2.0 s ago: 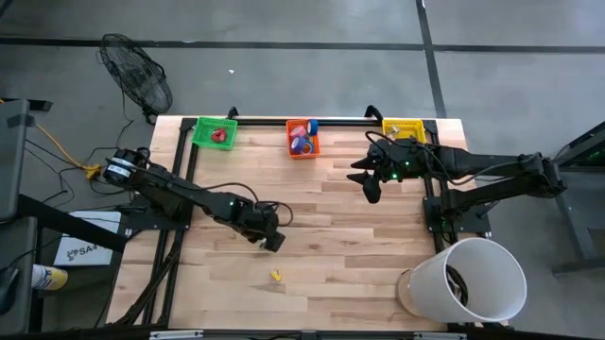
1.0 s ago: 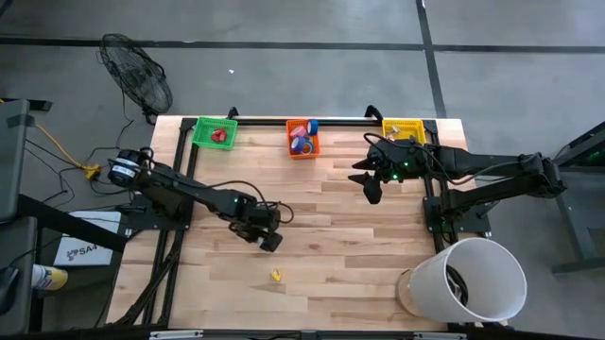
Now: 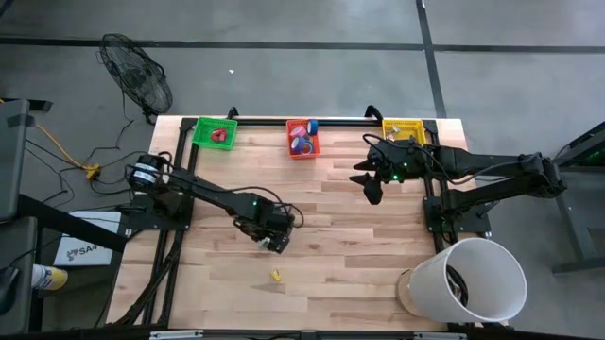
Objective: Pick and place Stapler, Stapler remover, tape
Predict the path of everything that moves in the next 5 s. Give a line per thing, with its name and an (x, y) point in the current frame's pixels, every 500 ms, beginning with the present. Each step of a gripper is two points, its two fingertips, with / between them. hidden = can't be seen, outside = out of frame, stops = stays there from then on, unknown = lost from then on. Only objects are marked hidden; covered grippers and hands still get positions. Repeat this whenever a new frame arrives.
pale green staple remover: (262, 242) (263, 242) (263, 243) (264, 243) (264, 243) hidden hidden hidden hidden (335, 188) (337, 188)
robot's left gripper: (258, 236)/(272, 246) (260, 237)/(274, 246) (259, 239)/(273, 248) (260, 239)/(273, 248) (260, 240)/(273, 249) (262, 246)/(269, 251) (264, 248)/(268, 253) (292, 223)/(294, 230) (325, 188)/(325, 196) (328, 183)/(328, 191) (332, 182)/(332, 191)
robot's right gripper: (349, 178)/(352, 168) (350, 179)/(354, 170) (351, 180)/(354, 170) (351, 180)/(354, 170) (351, 180)/(354, 170) (351, 180)/(354, 170) (351, 180)/(354, 170) (349, 193)/(349, 182) (348, 203)/(345, 191) (342, 193)/(340, 179) (332, 199)/(330, 185)

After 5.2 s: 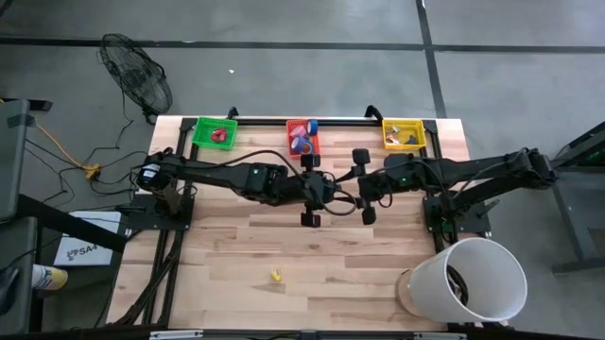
pale green staple remover: (337, 188) (337, 188) (337, 188) (337, 188) (339, 178) (341, 164) hidden hidden hidden hidden hidden
robot's left gripper: (332, 183)/(332, 191) (331, 184)/(331, 192) (331, 184)/(331, 193) (331, 184)/(331, 193) (323, 175)/(322, 194) (279, 142)/(281, 160) (276, 122)/(274, 139) (292, 137)/(286, 153) (291, 147)/(284, 161) (289, 142)/(283, 156) (286, 139)/(280, 153)
robot's right gripper: (332, 198)/(330, 184) (331, 193)/(330, 184) (332, 192)/(331, 186) (332, 193)/(332, 186) (336, 190)/(336, 184) (350, 153)/(354, 149) (379, 135)/(383, 135) (405, 133)/(409, 136) (412, 132)/(414, 136) (403, 131)/(405, 136) (404, 127)/(407, 134)

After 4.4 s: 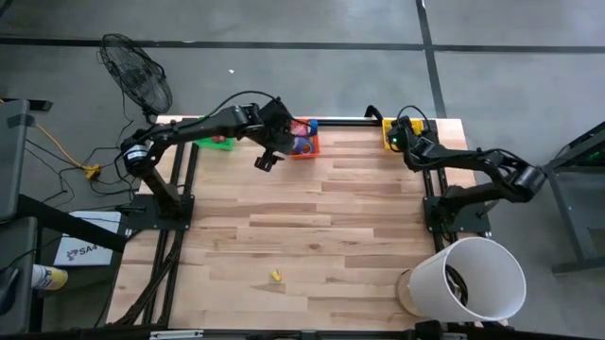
robot's left gripper: (290, 143)/(284, 158) (286, 139)/(280, 153) (284, 141)/(277, 155) (278, 141)/(271, 156) (269, 156)/(263, 171) (272, 196)/(263, 212) (280, 230)/(266, 242) (288, 241)/(275, 254) (292, 239)/(280, 253) (289, 245)/(276, 258) (289, 247)/(276, 259)
robot's right gripper: (406, 131)/(407, 136) (404, 128)/(407, 134) (394, 121)/(400, 128) (365, 123)/(373, 125) (357, 130)/(365, 126) (368, 155)/(372, 146) (369, 181)/(370, 169) (365, 206)/(366, 194) (373, 205)/(374, 195) (377, 205)/(377, 196) (378, 209)/(377, 199)

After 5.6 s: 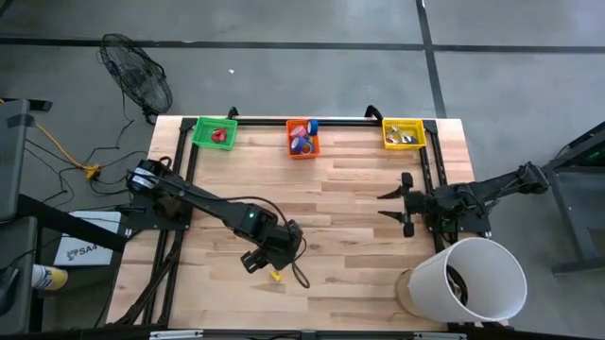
robot's left gripper: (288, 251)/(274, 261) (283, 267)/(268, 275) (285, 267)/(270, 274) (281, 269)/(273, 273) (278, 271)/(276, 272) (286, 242)/(284, 244) (280, 188)/(279, 190) (276, 163)/(275, 165) (252, 141)/(252, 143) (228, 133)/(228, 135) (220, 136)/(221, 137)

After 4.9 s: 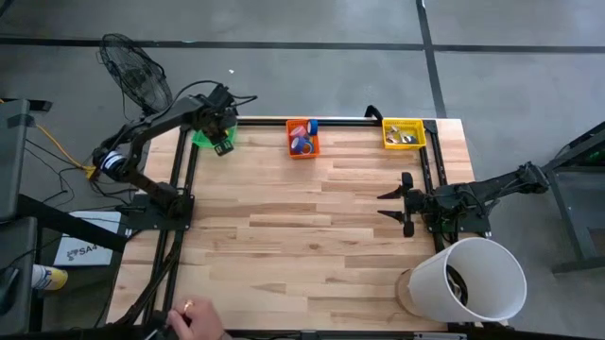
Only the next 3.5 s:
robot's left gripper: (219, 135)/(220, 137) (218, 133)/(221, 138) (219, 129)/(225, 140) (260, 135)/(261, 149) (285, 182)/(282, 198) (273, 197)/(269, 213) (246, 200)/(242, 215) (238, 210)/(232, 225)

